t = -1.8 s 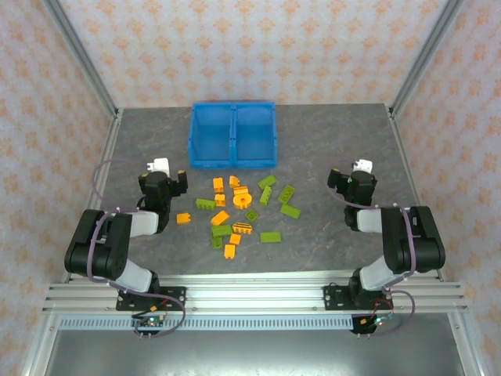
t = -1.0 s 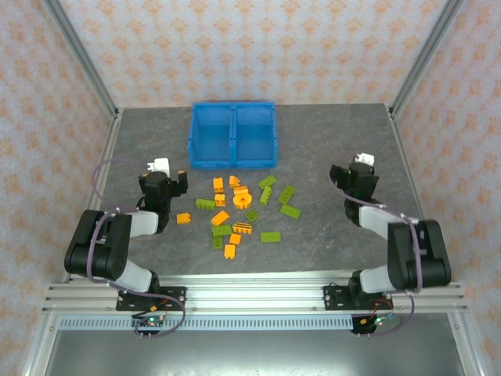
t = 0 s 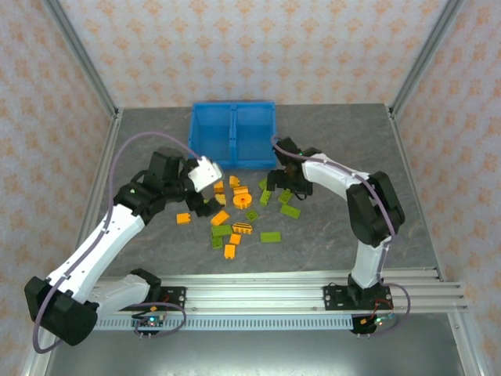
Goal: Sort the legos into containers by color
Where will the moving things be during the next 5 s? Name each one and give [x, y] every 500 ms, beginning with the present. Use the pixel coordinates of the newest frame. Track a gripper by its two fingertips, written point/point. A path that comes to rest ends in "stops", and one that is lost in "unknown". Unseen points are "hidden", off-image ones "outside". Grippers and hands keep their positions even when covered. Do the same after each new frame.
green lego brick: [287, 194] [287, 194] hidden hidden hidden [248, 140] stops
green lego brick: [290, 211] [290, 211] [290, 211] [290, 211] [290, 211] [290, 211] [289, 212] [286, 212] [283, 208] [284, 208] [282, 191]
robot's left gripper: [209, 171]/[224, 199] [209, 181]/[222, 208] [200, 169]/[218, 196] [199, 168]/[217, 196] [202, 170]/[220, 197] [208, 173]/[223, 201] [210, 175]/[225, 202] [211, 176]/[226, 203] [211, 176]/[226, 203] [212, 177]/[227, 204] [214, 180]/[228, 208]
robot's right gripper: [274, 188]/[300, 191] [285, 196]/[293, 197] [270, 124]/[277, 125] [245, 126]/[252, 127] [242, 127]/[255, 128] [280, 156]/[295, 155] [275, 219]/[298, 207] [279, 222]/[291, 214] [274, 212]/[299, 208] [276, 204]/[293, 206] [286, 206]/[294, 208]

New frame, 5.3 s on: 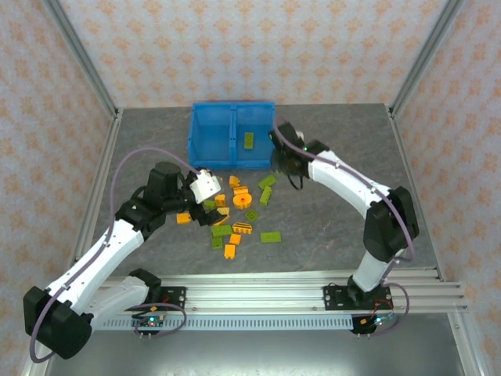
green lego brick: [279, 166] [274, 161] [268, 156] [265, 154] [265, 154] [265, 154] hidden [265, 154] stops
green lego brick: [205, 204] [205, 204] [205, 204] [205, 205] [206, 205] [209, 192] [220, 140] hidden hidden [260, 141] [261, 142]
robot's left gripper: [215, 179]/[228, 208] [208, 174]/[224, 202] [202, 168]/[223, 192] [185, 184]/[210, 172] [198, 209]/[209, 195] [203, 207]/[206, 202] [223, 119]/[229, 115] [250, 120]/[256, 120] [249, 124]/[259, 123] [232, 126]/[248, 124] [208, 190]/[228, 188]
robot's right gripper: [278, 164]/[286, 166] [246, 125]/[254, 126] [243, 136]/[257, 136] [257, 128]/[280, 127] [255, 139]/[282, 138] [255, 140]/[282, 138] [262, 146]/[288, 146] [273, 149]/[301, 151] [276, 148]/[304, 150] [276, 151]/[304, 153] [269, 157]/[296, 159]

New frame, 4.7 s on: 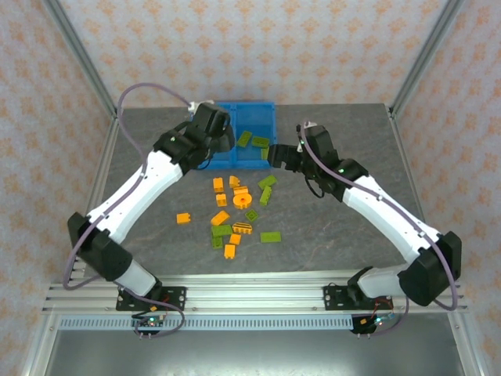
small orange lego brick: [221, 200] [221, 200] [221, 200] hidden hidden [215, 137] [215, 137] [215, 136] [215, 135] hidden hidden
small orange lego brick: [218, 185] hidden hidden [218, 185] [218, 185] [218, 185] [218, 185] [219, 185] [219, 186] hidden [217, 140]
robot's left gripper: [207, 138]/[226, 135] [210, 197]/[230, 196] [216, 199]/[226, 198] [207, 157]/[216, 156] [209, 134]/[216, 133] [207, 134]/[219, 132] [189, 142]/[204, 139] [209, 187]/[222, 185] [214, 187]/[224, 186] [209, 156]/[218, 155] [210, 125]/[218, 124]
robot's right gripper: [274, 152]/[301, 154] [269, 156]/[296, 158] [269, 156]/[296, 158] [267, 156]/[294, 158] [266, 156]/[293, 158] [265, 158]/[292, 160] [260, 156]/[287, 158] [253, 161]/[279, 161] [255, 160]/[282, 160] stops

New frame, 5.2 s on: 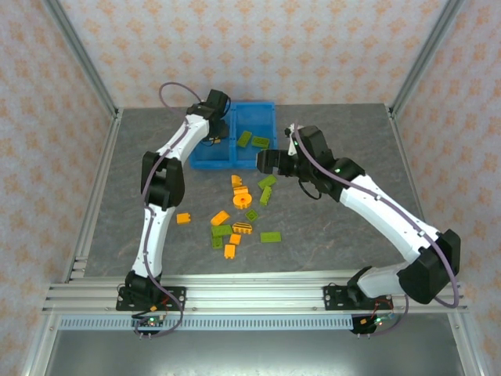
small orange lego brick: [217, 140] [221, 152] [221, 152] [221, 152] [221, 152] [221, 152] hidden hidden [221, 152] stops
curved orange lego brick: [236, 181] [236, 181] [236, 181] [236, 181] hidden hidden hidden [204, 156] stops
robot's left gripper: [209, 136]/[219, 134] [204, 125]/[216, 122] [167, 141]/[186, 143] [177, 164]/[204, 175] [182, 165]/[208, 178] [165, 159]/[195, 171] [152, 159]/[185, 167] [148, 160]/[182, 166] [159, 195]/[187, 185] [172, 221]/[196, 214] [176, 221]/[190, 216]
robot's right gripper: [261, 159]/[288, 160] [257, 162]/[284, 162] [230, 173]/[250, 172] [229, 182]/[243, 181] [235, 182]/[242, 182] [216, 143]/[223, 142] [203, 139]/[209, 137] [201, 140]/[213, 137] [225, 141]/[250, 130] [232, 176]/[255, 164] [230, 173]/[253, 163]

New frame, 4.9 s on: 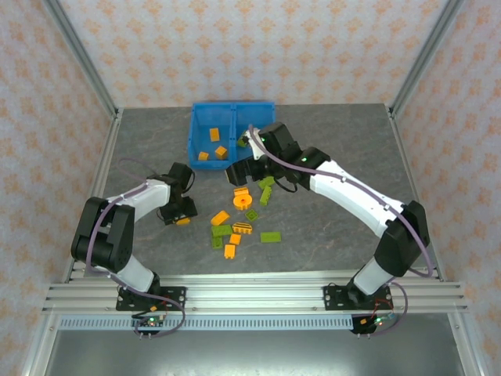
small orange lego brick: [183, 219] [185, 219] hidden hidden [207, 144] [207, 144] hidden [207, 144] stops
green lego brick: [265, 196] [265, 196] [265, 196] [265, 196] [265, 196] [265, 196] [265, 197] [272, 189] hidden hidden [254, 150]
robot's left gripper: [176, 221]/[190, 216] [179, 220]/[190, 217] [184, 138]/[195, 134] [201, 116]/[211, 114] [194, 115]/[213, 110] [193, 135]/[223, 145] [215, 164]/[234, 185] [212, 162]/[232, 184] [210, 160]/[229, 185] [198, 155]/[221, 179] [197, 156]/[219, 181]
robot's right gripper: [230, 174]/[254, 163] [231, 171]/[255, 162] [232, 167]/[257, 159] [234, 162]/[260, 155] [238, 159]/[265, 153] [253, 179]/[276, 183] [262, 192]/[273, 195] [270, 183]/[276, 184] [250, 124]/[256, 125] [249, 140]/[256, 140] [250, 139]/[260, 140]

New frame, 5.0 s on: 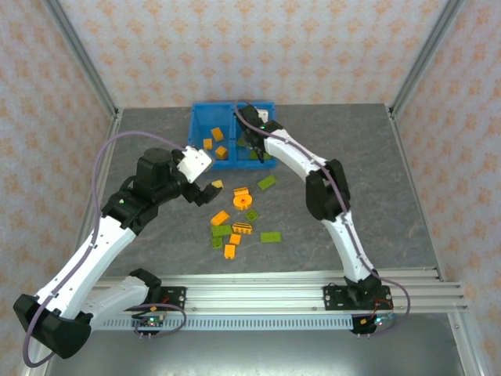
green lego brick: [267, 182] [267, 182] [267, 182] hidden hidden hidden hidden [244, 154] stops
robot's left gripper: [197, 156]/[219, 181] [200, 160]/[221, 186] [200, 162]/[221, 187] [201, 163]/[222, 188] [203, 165]/[223, 190] [194, 162]/[217, 186] [192, 161]/[216, 183] [191, 160]/[215, 182] [201, 164]/[222, 188] [212, 178]/[226, 206] [220, 190]/[226, 222]
robot's right gripper: [250, 139]/[259, 140] [267, 166]/[285, 171] [258, 177]/[279, 182] [264, 183]/[276, 186] [285, 183]/[292, 186] [251, 128]/[259, 128] [246, 136]/[254, 137] [244, 139]/[255, 140] [255, 193]/[269, 181] [271, 239]/[273, 214] [267, 247]/[265, 227]

